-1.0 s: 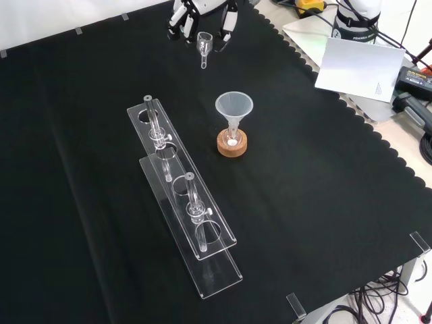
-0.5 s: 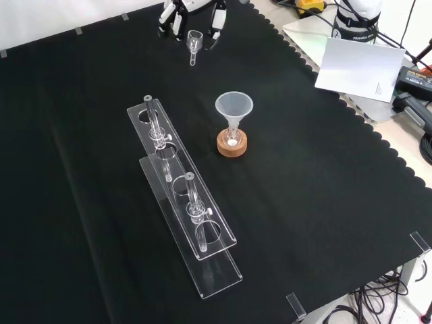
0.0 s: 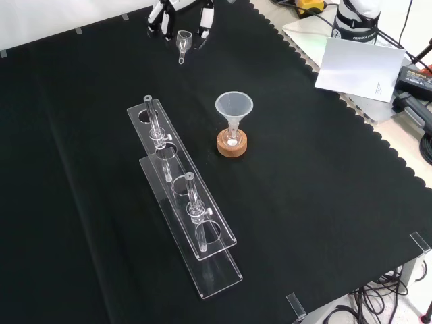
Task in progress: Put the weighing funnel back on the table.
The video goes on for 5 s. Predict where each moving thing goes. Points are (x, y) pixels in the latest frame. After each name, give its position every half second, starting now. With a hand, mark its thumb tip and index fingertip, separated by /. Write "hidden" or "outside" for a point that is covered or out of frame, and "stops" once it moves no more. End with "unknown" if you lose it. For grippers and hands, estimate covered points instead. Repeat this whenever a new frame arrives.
glass weighing funnel: (183, 44) (171, 40) (159, 67) (153, 80) (147, 93) (145, 101) (143, 108) (142, 114) (141, 119) stops
robot hand: (197, 47)/(169, 43) (185, 43)/(157, 38) (173, 69)/(144, 66) (167, 81)/(138, 80) (161, 94)/(133, 93) (159, 101)/(131, 101) (156, 109)/(129, 109) (156, 114)/(128, 114) (155, 119)/(127, 119) (156, 119)/(128, 121) (159, 118)/(123, 124)

